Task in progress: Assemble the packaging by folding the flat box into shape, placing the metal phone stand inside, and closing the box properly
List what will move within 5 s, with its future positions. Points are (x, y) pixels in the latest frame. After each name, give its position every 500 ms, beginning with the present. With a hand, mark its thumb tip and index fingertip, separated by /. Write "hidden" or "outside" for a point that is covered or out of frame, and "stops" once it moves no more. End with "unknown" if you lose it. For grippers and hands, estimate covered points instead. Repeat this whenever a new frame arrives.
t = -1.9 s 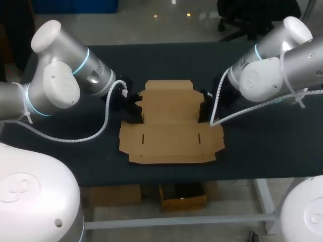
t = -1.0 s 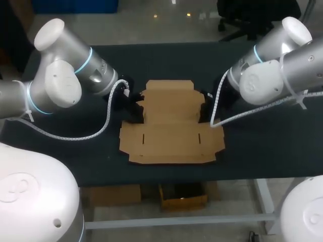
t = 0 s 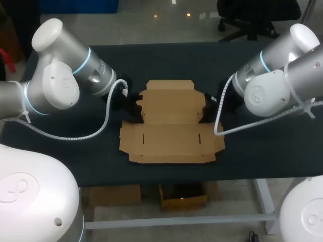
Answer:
robot's right gripper: (207, 117) (206, 117) (204, 116) (203, 114) (202, 113) (199, 112) (198, 111) (199, 112) (199, 111) (197, 111) (195, 112)

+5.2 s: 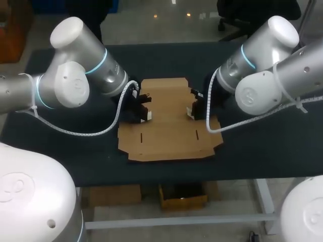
robot's left gripper: (145, 116) (145, 116) (146, 117) (146, 118) (143, 115) (138, 112) (129, 111) (122, 119) (117, 129) (113, 142) (112, 151)
robot's right gripper: (196, 113) (193, 114) (192, 116) (192, 116) (199, 110) (211, 110) (225, 104) (235, 111) (243, 123) (248, 136) (250, 147)

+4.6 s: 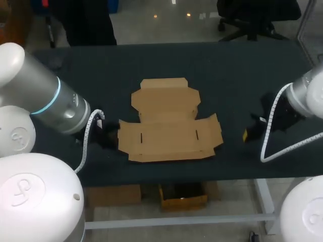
robot's left gripper: (113, 144) (112, 152) (111, 154) (111, 154) (112, 156) (116, 158) (120, 158) (120, 159) stops
robot's right gripper: (248, 138) (249, 148) (248, 150) (248, 150) (244, 152) (233, 154) (227, 155) (223, 155) (221, 155) (218, 153) (216, 153)

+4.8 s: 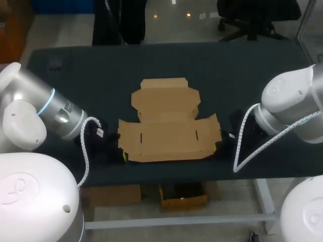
human hand on the left: outside outside outside outside (65, 15)/(61, 19) (55, 13)/(51, 17) (39, 10)/(34, 14) (23, 7)/(17, 11) outside outside outside
robot's left gripper: (122, 158) (124, 159) (126, 159) (126, 158) (126, 157) (125, 161) (129, 158) (131, 156) (133, 155) (135, 155) (139, 156)
robot's right gripper: (217, 153) (215, 152) (214, 151) (213, 151) (212, 151) (210, 152) (209, 152) (209, 152) (210, 152) (208, 152) (207, 151)

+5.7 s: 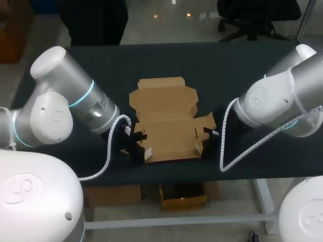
flat brown cardboard box: (168, 121) (168, 121) (168, 121) (168, 120) (168, 119) (168, 118) (168, 119) (169, 120) (189, 116) (222, 109) (229, 108)
human hand on the left: outside outside outside outside (188, 2)/(183, 4) (191, 3)/(186, 5) (193, 4)/(190, 7) (185, 25)/(182, 29) (197, 42)/(195, 47) (227, 47)/(225, 54) (214, 19)/(210, 25)
human hand on the right: outside outside outside outside (251, 1)/(254, 3) (250, 2)/(253, 4) (252, 2)/(255, 5) (244, 2)/(247, 4) outside outside (252, 2)/(254, 7)
robot's left gripper: (142, 157) (143, 157) (146, 156) (148, 156) (148, 157) (150, 158) (148, 151) (137, 141) (124, 123) (114, 117) (111, 116)
robot's right gripper: (205, 151) (202, 151) (201, 151) (199, 152) (198, 154) (197, 154) (203, 148) (220, 142) (234, 126) (242, 119) (253, 123)

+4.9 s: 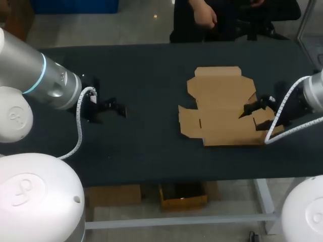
human hand on the left: (216, 21)/(212, 27) (205, 13)/(202, 17) (183, 7)/(180, 13) outside outside outside outside outside outside outside outside
human hand on the right: (251, 2)/(253, 7) (256, 3)/(257, 8) (253, 4)/(256, 7) (255, 4)/(257, 9) (259, 5)/(261, 10) (269, 4)/(271, 9) (263, 4)/(265, 8) (261, 4)/(263, 8) (264, 5)/(266, 9) (252, 3)/(255, 6) (239, 1)/(242, 2)
robot's left gripper: (111, 115) (111, 115) (114, 113) (114, 112) (119, 111) (126, 110) (138, 110) (152, 108) (164, 110) (164, 112) (173, 114)
robot's right gripper: (252, 122) (254, 123) (256, 119) (275, 119) (291, 119) (297, 121) (303, 122) (301, 121) stops

